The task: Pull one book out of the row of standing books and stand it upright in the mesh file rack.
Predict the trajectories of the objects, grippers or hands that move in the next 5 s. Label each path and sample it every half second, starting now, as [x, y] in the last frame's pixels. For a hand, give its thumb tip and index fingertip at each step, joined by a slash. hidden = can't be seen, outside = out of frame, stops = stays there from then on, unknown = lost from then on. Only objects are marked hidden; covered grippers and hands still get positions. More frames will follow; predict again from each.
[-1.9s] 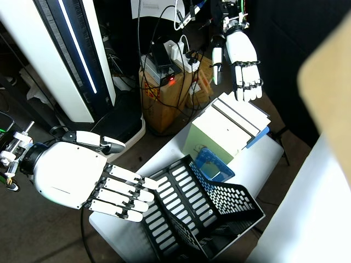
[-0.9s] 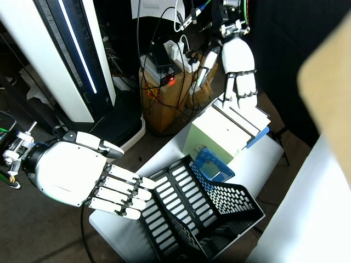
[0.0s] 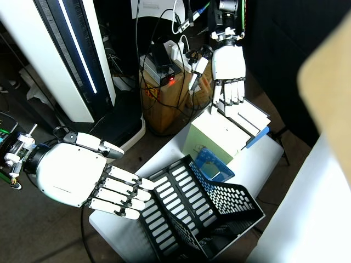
beige book: [224, 129] [219, 128] [212, 125] [206, 123] [203, 121] stops
left robot hand: [124, 153]/[155, 186] [122, 153]/[152, 187] [122, 154]/[151, 188] [121, 155]/[151, 188] [121, 151]/[152, 182] [132, 132]/[166, 152] [164, 119]/[190, 117] [181, 110]/[201, 99] [193, 100]/[212, 83] [196, 95]/[217, 77] [194, 98]/[216, 79]
right robot hand: [190, 93]/[213, 114] [182, 83]/[206, 110] [172, 75]/[193, 102] [164, 68]/[182, 95] [164, 64]/[181, 89] [188, 61]/[212, 82] [217, 66]/[249, 79] [225, 67]/[255, 80] [228, 67]/[260, 78] [229, 65]/[260, 74] [233, 61]/[262, 70]

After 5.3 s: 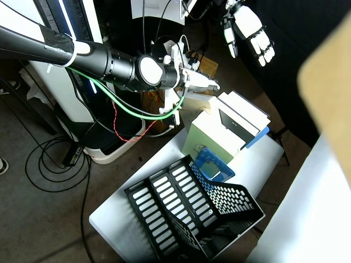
beige book: [203, 121] [203, 121] [200, 121] [198, 119] [199, 114] [201, 104] [208, 98] [213, 94] [215, 92] [216, 93] [205, 102]
left robot hand: [193, 101]/[217, 83] [191, 104]/[212, 91] [189, 105]/[208, 96] [187, 103]/[206, 96] [185, 98]/[206, 91] [184, 89]/[207, 83] [187, 85]/[214, 77] [189, 82]/[218, 73] [189, 80]/[220, 71] [188, 85]/[223, 75] [184, 105]/[218, 92]
right robot hand: [234, 58]/[263, 66] [235, 57]/[264, 65] [235, 58]/[264, 65] [234, 58]/[264, 65] [234, 59]/[265, 64] [236, 58]/[267, 63] [237, 57]/[269, 62] [237, 57]/[270, 63] [237, 59]/[269, 66] [236, 61]/[268, 67] [235, 63]/[266, 70]

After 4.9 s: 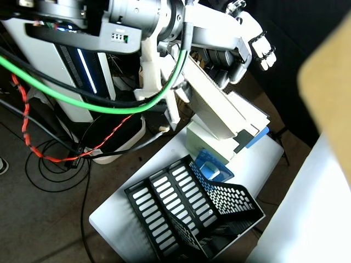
beige book: [209, 96] [191, 126] [195, 148] [204, 169] [213, 190] [219, 208] [218, 218] [215, 216] [212, 210] [212, 207] [216, 209]
black mesh file rack: [193, 213] [193, 213] [193, 213] [193, 213] [193, 213] [193, 213] [194, 214] [196, 216] [198, 218] stops
left robot hand: [186, 100]/[220, 88] [172, 122]/[208, 112] [181, 141]/[216, 133] [196, 160]/[228, 154] [209, 178]/[241, 175] [216, 196]/[250, 194] [216, 207]/[250, 208] [216, 209]/[263, 210] [216, 209]/[277, 208] [211, 201]/[284, 199] [204, 178]/[277, 177]
right robot hand: [235, 63]/[266, 70] [234, 65]/[266, 72] [232, 66]/[263, 74] [230, 67]/[260, 75] [228, 69]/[257, 77] [226, 70]/[256, 79] [226, 72]/[255, 82] [224, 74]/[254, 83] stops

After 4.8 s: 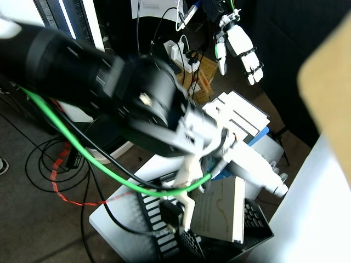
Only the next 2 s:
left robot hand: [203, 190]/[281, 187] [204, 162]/[271, 162] [182, 132]/[246, 136] [160, 101]/[221, 111] [147, 83]/[206, 95]
right robot hand: [223, 75]/[252, 84] [223, 75]/[251, 84] [227, 65]/[264, 71] [232, 56]/[277, 58] [235, 50]/[284, 50]

